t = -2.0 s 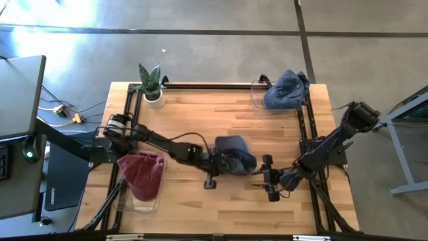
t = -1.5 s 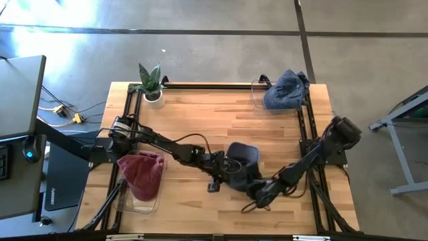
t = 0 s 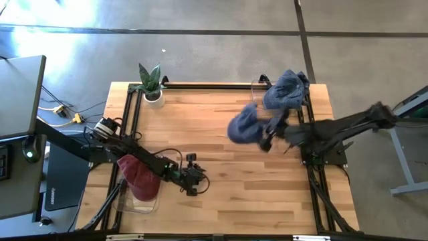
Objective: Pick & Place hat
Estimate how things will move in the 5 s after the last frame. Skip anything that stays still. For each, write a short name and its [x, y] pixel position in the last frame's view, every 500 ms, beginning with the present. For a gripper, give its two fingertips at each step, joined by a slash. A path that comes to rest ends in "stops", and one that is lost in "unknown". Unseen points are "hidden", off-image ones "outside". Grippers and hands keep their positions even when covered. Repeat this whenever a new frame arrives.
blue cap: [248, 125] [260, 112] [272, 99] [280, 92] stops
robot's right gripper: [255, 121]/[255, 121] [281, 86]/[282, 86] [270, 83]/[271, 83] [280, 84]/[281, 83] [285, 85]/[292, 81] [278, 99]/[280, 97] [286, 95]/[286, 95] [293, 106]/[293, 106] [284, 103]/[286, 101] [262, 101]/[265, 99] [270, 91]/[271, 90]

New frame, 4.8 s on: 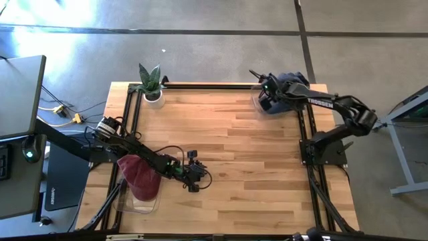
robot's left gripper: [207, 168]/[207, 173] [207, 168]/[207, 173] [207, 168]/[207, 173] [207, 168]/[207, 173] [207, 169]/[207, 174] [218, 165]/[217, 170] [201, 131]/[201, 132] [181, 130]/[181, 131] [161, 125]/[161, 125] [168, 132]/[168, 132] [170, 136]/[170, 136]
robot's right gripper: [274, 93]/[275, 93] [262, 103]/[263, 101] [258, 118]/[258, 118] [252, 104]/[252, 104] [242, 136]/[242, 136] [250, 161]/[250, 161] [262, 158]/[262, 158] [275, 154]/[275, 154] [271, 145]/[271, 145] [270, 138]/[270, 138] [269, 137]/[269, 137]

